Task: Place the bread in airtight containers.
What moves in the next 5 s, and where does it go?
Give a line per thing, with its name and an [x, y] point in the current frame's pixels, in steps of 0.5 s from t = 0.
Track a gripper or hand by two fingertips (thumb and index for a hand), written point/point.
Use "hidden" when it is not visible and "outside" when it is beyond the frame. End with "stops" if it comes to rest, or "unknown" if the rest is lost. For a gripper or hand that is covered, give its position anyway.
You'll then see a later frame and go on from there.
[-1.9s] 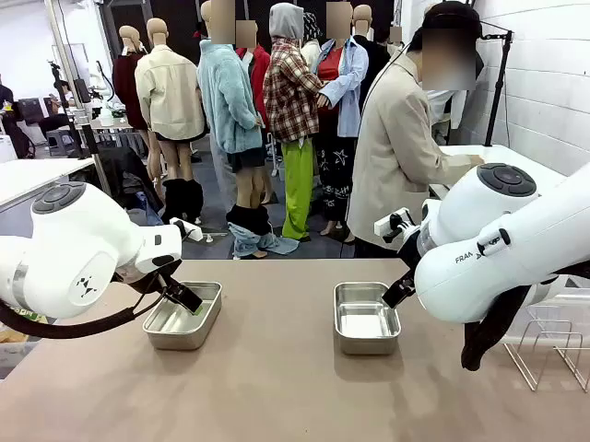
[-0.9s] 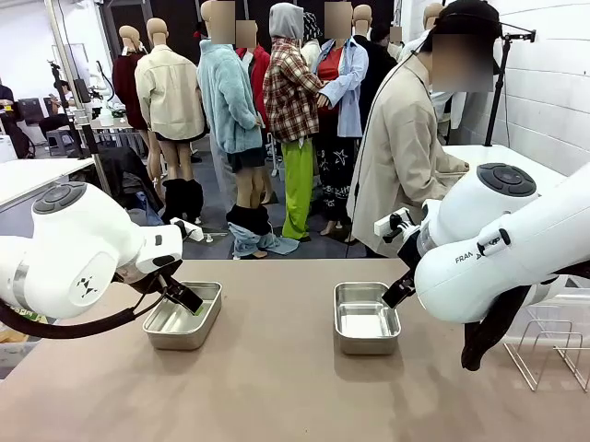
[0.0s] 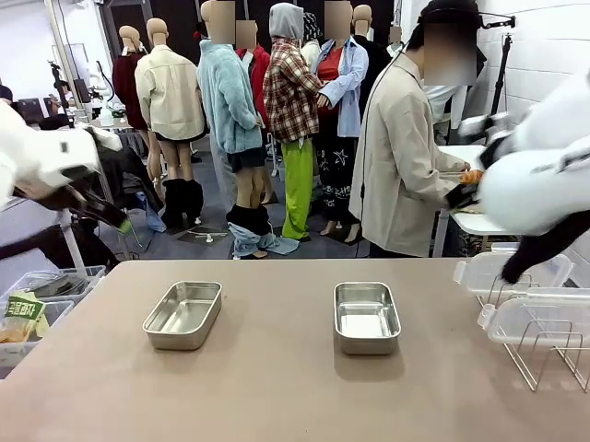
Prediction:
metal baking tray: [483, 187] [483, 187] [468, 185] [463, 180] [450, 181] [426, 186] [391, 194] [355, 205] [326, 216] [306, 226] [298, 232]
croissant: [478, 183] [478, 183] [462, 179] [456, 172] [446, 173] [421, 178] [382, 188] [344, 201] [319, 212] [298, 221] [288, 227]
croissant: [469, 176] [469, 176] [454, 171] [454, 167] [454, 169] [435, 175] [404, 183] [379, 198] [360, 211] [344, 219] [334, 222]
metal tongs: hidden [498, 193] [481, 190] [467, 183] [441, 185] [406, 188] [359, 194] [310, 201] [277, 210] [253, 218] [243, 226]
hand on the left: outside [490, 194]/[488, 203] [473, 192]/[468, 200] [452, 185]/[446, 192] [423, 184]/[417, 191] [389, 187]/[383, 195] [345, 195]/[337, 203] [298, 202]/[289, 208] [269, 206]/[260, 211] [246, 212]/[237, 217] [232, 219]/[223, 224]
hand on the right: [468, 166]/[466, 172] [454, 167]/[454, 172] [442, 164]/[444, 169] [451, 158]/[454, 163] [457, 160]/[462, 166] [442, 165]/[447, 170] [417, 176]/[423, 180] [403, 196]/[413, 198] [392, 209]/[404, 214] [378, 213]/[389, 218] [365, 212]/[378, 218]
robot's left gripper: [123, 228]/[87, 211] [56, 217]/[13, 207] [50, 219]/[8, 210] stops
robot's right gripper: [500, 201]/[457, 209] outside outside stops

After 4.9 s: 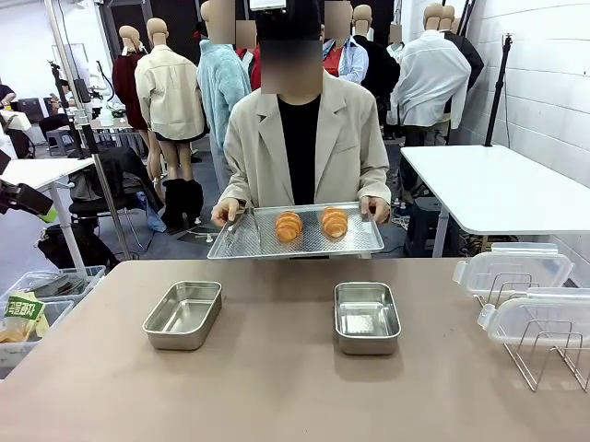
metal baking tray: [297, 231] [301, 234] [305, 235] [317, 231] [326, 227] [327, 223] stops
croissant: [288, 227] [291, 230] [295, 231] [307, 226] [315, 222] [316, 218] stops
croissant: [334, 222] [336, 224] [340, 226] [352, 223] [359, 220] [360, 217] stops
metal tongs: [242, 226] [246, 227] [251, 227] [264, 222] [272, 217] [274, 213] stops
hand on the left: [231, 218]/[223, 224] [233, 221]/[225, 227] [237, 222]/[229, 228] [250, 216]/[242, 222] [258, 214]/[249, 220] stops
hand on the right: [365, 212]/[378, 218] [365, 213]/[379, 219] [367, 213]/[382, 220] [379, 213]/[394, 219] [385, 215]/[401, 219] stops
robot's left gripper: [51, 219]/[9, 209] [51, 219]/[9, 209] [51, 219]/[9, 209] [51, 219]/[9, 209] [51, 219]/[9, 209] [67, 218]/[26, 208] [139, 228]/[101, 224] [151, 230]/[111, 228] [156, 254]/[118, 258] [144, 278]/[105, 286] [144, 282]/[105, 291]
robot's right gripper: outside outside outside outside outside outside/[581, 190] [497, 189]/[453, 189] [479, 197]/[436, 196] [430, 250]/[390, 250] [417, 286]/[378, 284] [425, 289]/[387, 286]

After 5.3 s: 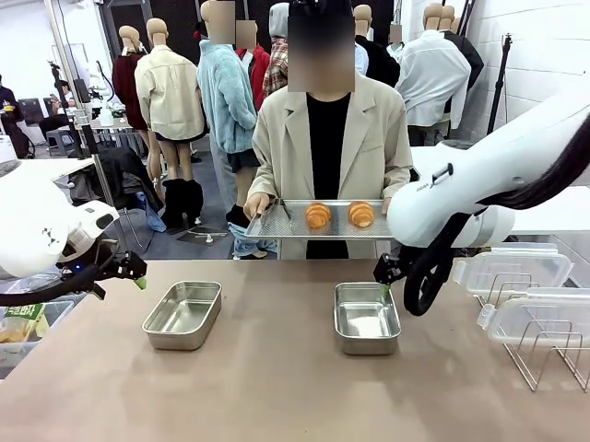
stainless steel container: [183, 316] [183, 316] [183, 316] [183, 316] [182, 316] [182, 317] [182, 317] [184, 316] [188, 294] [194, 268] [195, 262]
stainless steel container: [367, 319] [367, 319] [367, 319] [367, 319] [367, 318] [368, 316] [368, 316] [368, 316] [369, 299] [370, 278] [370, 274]
hand on the left: [260, 212]/[252, 217] [261, 213]/[252, 218] [261, 213]/[252, 218] [261, 213]/[251, 219] [260, 214]/[251, 219] [260, 214]/[251, 219] [259, 214]/[250, 219] [258, 214]/[249, 219] [258, 210]/[249, 216] [258, 205]/[249, 212] [274, 194]/[255, 201]
robot's left gripper: [144, 287]/[106, 296] [159, 298]/[122, 307] [183, 310]/[148, 315] [179, 320]/[157, 321] [173, 320]/[167, 321] [169, 321]/[168, 321] [170, 321]/[169, 321] [170, 321]/[169, 321] [181, 285]/[180, 285] [179, 265]/[178, 265] [180, 266]/[179, 266]
robot's right gripper: [423, 294]/[384, 293] [416, 307]/[377, 306] [410, 309]/[372, 308] [401, 312]/[378, 312] [390, 313]/[386, 313] [390, 310]/[389, 310] [390, 310]/[388, 310] [390, 310]/[388, 310] [391, 284]/[390, 284] [393, 269]/[392, 269] [394, 270]/[392, 270]

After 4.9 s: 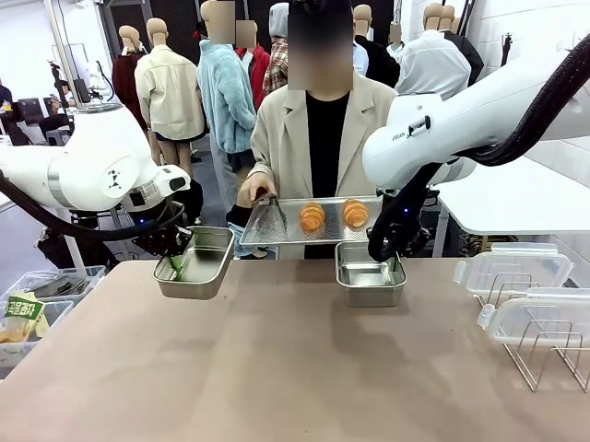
metal baking tray: [322, 221] [320, 224] [317, 228] [315, 230] [316, 229] [316, 229] [315, 228] [314, 228] [313, 228] [309, 229] [303, 230]
croissant: [312, 216] [311, 220] [308, 225] [307, 226] [303, 214] [251, 211] [221, 223] [213, 242] [204, 261] [202, 265] [202, 265]
croissant: [354, 214] [353, 216] [351, 219] [350, 220] [350, 220] [348, 218] [347, 217] [345, 217] [344, 216] [341, 218] [334, 220]
metal tongs: [270, 212] [273, 212] [291, 206] [301, 209] [293, 201] [250, 200] [226, 200] [222, 200] [218, 200] [262, 204] [281, 210]
hand on the left: [273, 193]/[254, 201] [279, 199]/[259, 203] [295, 193]/[277, 201] [302, 194]/[286, 201] [295, 189]/[279, 199] [259, 192]/[241, 197] [241, 193]/[220, 196] [238, 191]/[217, 195] [236, 189]/[214, 194] [267, 197]/[254, 207] [277, 204]/[269, 217]

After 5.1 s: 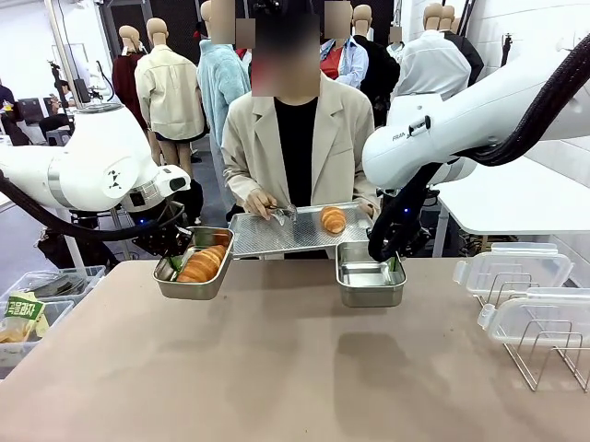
stainless steel container: [195, 262] [195, 262] [195, 264] [183, 286] [171, 310] [173, 307] stops
metal baking tray: [301, 230] [301, 229] [306, 230] [316, 229] [324, 228] [323, 227] [320, 228] [318, 228] stops
croissant: [202, 265] [202, 265] [202, 266] [190, 288] [177, 311] [180, 308] stops
croissant: [333, 220] [331, 218] [336, 220] [349, 219] [357, 220] [355, 219] [352, 220] stops
metal tongs: [279, 211] [278, 212] [281, 216] [294, 217] [304, 217] [301, 215] [301, 215] [307, 210] [314, 205] [321, 203] [324, 206]
hand on the left: [275, 204]/[267, 218] [274, 204]/[266, 218] [280, 205]/[269, 220] [294, 203]/[281, 218] [303, 203]/[289, 215] [299, 203]/[286, 215] [298, 203]/[285, 216] [302, 199]/[292, 212] [307, 194]/[299, 208] [311, 192]/[304, 206] [312, 193]/[305, 206]
robot's left gripper: [180, 266]/[179, 266] [180, 266]/[179, 266] [180, 267]/[178, 267] [159, 291]/[157, 291] [156, 314]/[155, 314] [160, 315]/[159, 315] [165, 311]/[156, 313] [153, 279]/[127, 281] [102, 252]/[63, 255] [84, 252]/[45, 257] [85, 248]/[45, 253]

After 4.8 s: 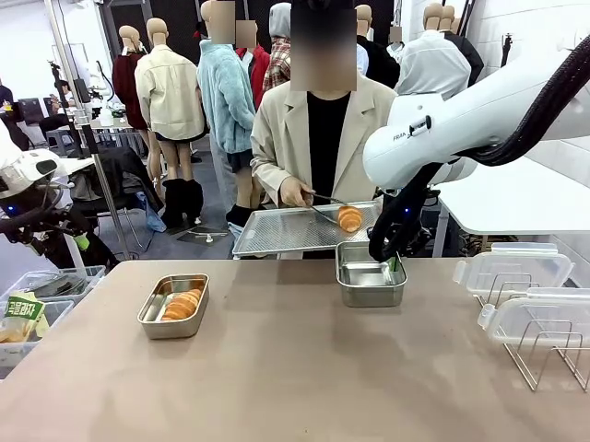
metal baking tray: [313, 228] [313, 228] [314, 230] [318, 230] [322, 230] [325, 230] [325, 230] [315, 228] [301, 228] [293, 230] [294, 229]
croissant: [349, 218] [348, 217] [333, 204] [340, 221] [347, 237] [355, 251] [365, 262] [364, 273] stops
metal tongs: [324, 206] [324, 205] [313, 198] [316, 209] [320, 221] [325, 230] [324, 221] [301, 199] [294, 207] [289, 211] [294, 212]
hand on the left: [313, 192]/[305, 206] [311, 193]/[304, 206] [301, 188]/[298, 203] [304, 197]/[298, 212] [307, 206]/[299, 221] [312, 213]/[301, 229] [313, 208]/[302, 225] [285, 194]/[279, 209] [275, 204]/[272, 217] [269, 209]/[267, 221] [273, 209]/[271, 220]

